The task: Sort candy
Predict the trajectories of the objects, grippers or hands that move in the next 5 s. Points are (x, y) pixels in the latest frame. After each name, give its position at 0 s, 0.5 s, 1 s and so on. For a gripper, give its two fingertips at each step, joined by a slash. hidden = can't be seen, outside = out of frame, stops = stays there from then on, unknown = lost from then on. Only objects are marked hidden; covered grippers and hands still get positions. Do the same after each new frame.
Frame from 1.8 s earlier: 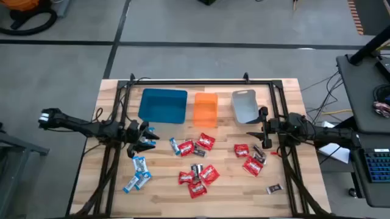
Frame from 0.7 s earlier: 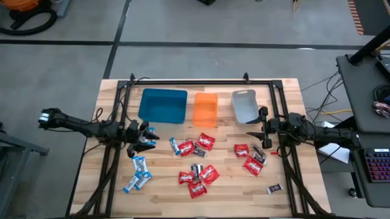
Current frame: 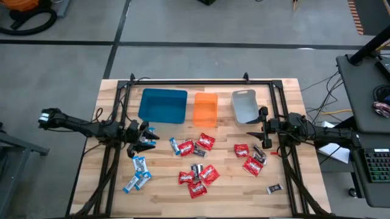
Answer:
blue candy bar: (174, 146) (174, 146) (174, 146) (174, 146) hidden hidden hidden hidden hidden (197, 116) (200, 108)
robot's left gripper: (160, 140)/(156, 147) (157, 121)/(154, 129) (171, 125)/(170, 130) (165, 144)/(172, 148) (171, 146)/(178, 151) (169, 145)/(177, 150) (171, 147)/(173, 148) (171, 153)/(171, 153) (168, 155)/(168, 155) (182, 132)/(182, 132) (200, 111)/(200, 111)
robot's right gripper: (245, 133)/(244, 125) (245, 128)/(244, 121) (245, 126)/(244, 121) (245, 126)/(245, 121) (245, 127)/(244, 123) (245, 127)/(244, 123) (245, 127)/(244, 123) (245, 128)/(244, 123) (244, 128)/(244, 124) (244, 128)/(244, 124) (246, 125)/(245, 120)

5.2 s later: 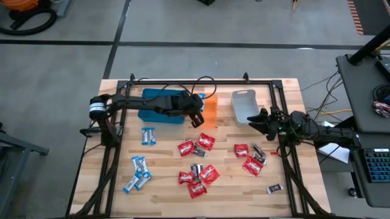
blue candy bar: (201, 102) (204, 109) (207, 113) stops
robot's left gripper: (198, 109)/(198, 109) (196, 108)/(197, 110) (195, 122)/(195, 125) (187, 132)/(187, 135) (183, 131)/(183, 134) (183, 131)/(183, 134) (183, 131)/(183, 134) (183, 129)/(183, 132) (183, 121)/(184, 124) (182, 122)/(183, 125) (179, 139)/(180, 144)
robot's right gripper: (247, 124)/(246, 120) (249, 123)/(249, 118) (249, 129)/(253, 127) (261, 147)/(267, 143) (254, 148)/(260, 143) (253, 148)/(256, 145) (251, 147)/(252, 146) (235, 130)/(235, 130) (243, 96)/(244, 95) (243, 100)/(246, 97) (241, 101)/(245, 98)

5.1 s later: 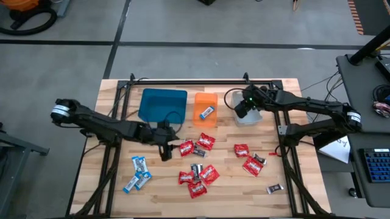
red candy packet: (186, 148) (186, 148) (186, 148) (182, 144) (174, 123) hidden hidden (157, 112) stops
robot's left gripper: (179, 139)/(180, 146) (183, 145)/(184, 153) (183, 147)/(184, 153) (181, 149)/(181, 150) (166, 115)/(167, 115) (159, 108)/(159, 108) (158, 109)/(160, 111) (162, 121)/(164, 124) (160, 141)/(163, 144) (157, 151)/(160, 154) (148, 147)/(152, 149)
robot's right gripper: (240, 102)/(244, 99) (238, 105)/(242, 102) (238, 105)/(242, 102) (238, 105)/(242, 102) (238, 105)/(241, 102) (238, 106)/(242, 103) (238, 106)/(242, 103) (237, 108)/(240, 105) (233, 132)/(235, 128) (234, 151)/(236, 147) (232, 151)/(234, 146)

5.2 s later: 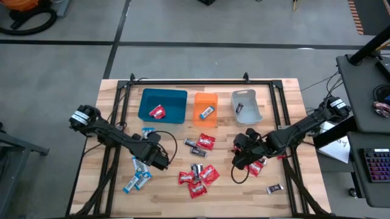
blue candy bar: (152, 136) (152, 136) hidden hidden hidden (202, 110) (203, 107) stops
robot's left gripper: (149, 143)/(154, 146) (149, 136)/(156, 140) (151, 137)/(156, 141) (153, 138)/(153, 138) (167, 139)/(167, 139) (199, 117)/(199, 118) (201, 108)/(201, 109) (202, 105)/(203, 107) (199, 111)/(201, 114) (189, 131)/(191, 136) (179, 138)/(180, 142)
robot's right gripper: (232, 150)/(234, 146) (232, 150)/(234, 146) (231, 147)/(233, 143) (231, 147)/(233, 143) (230, 145)/(232, 141) (227, 140)/(230, 135) (227, 140)/(230, 135) (227, 140)/(229, 136) (227, 140)/(229, 136) (224, 144)/(226, 139) (241, 158)/(244, 155)

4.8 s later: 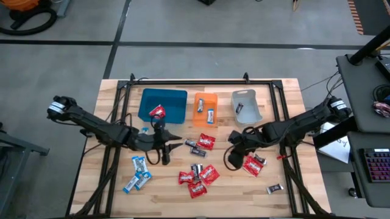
red candy packet: hidden (241, 150) hidden hidden hidden hidden hidden (231, 155) stops
robot's left gripper: (181, 139)/(182, 143) (178, 135)/(179, 139) (178, 130)/(179, 134) (176, 121)/(178, 125) stops
robot's right gripper: (229, 158)/(232, 154) (249, 154)/(252, 152) (248, 157)/(254, 152) (239, 152)/(245, 147) (237, 154)/(242, 150) (233, 153)/(233, 153) (229, 153)/(229, 153) (228, 153)/(228, 153) (229, 144)/(229, 143) (228, 150)/(228, 149) (233, 160)/(234, 148)

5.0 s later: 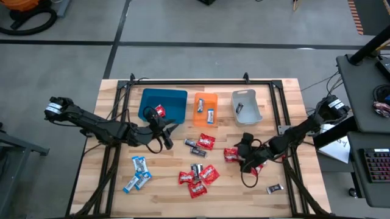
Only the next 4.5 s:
red candy packet: (231, 155) (229, 155) (229, 154) (231, 124) (225, 98) (207, 92) (186, 95) (179, 104) (177, 112) (177, 114)
robot's left gripper: (177, 120)/(178, 123) (177, 120)/(178, 123) (177, 120)/(178, 123) (177, 116)/(179, 119) (174, 114)/(175, 116) (166, 112)/(167, 114) (153, 114)/(154, 115) (154, 118)/(155, 119) (150, 130)/(151, 131) (146, 137)/(148, 138)
robot's right gripper: (233, 160)/(234, 148) (230, 162)/(232, 150) (230, 157)/(230, 155) (228, 126)/(229, 126) (227, 97)/(227, 97) (204, 95)/(204, 94) (184, 98)/(184, 98) (178, 104)/(180, 101) (184, 106)/(187, 98) (195, 118)/(197, 109)

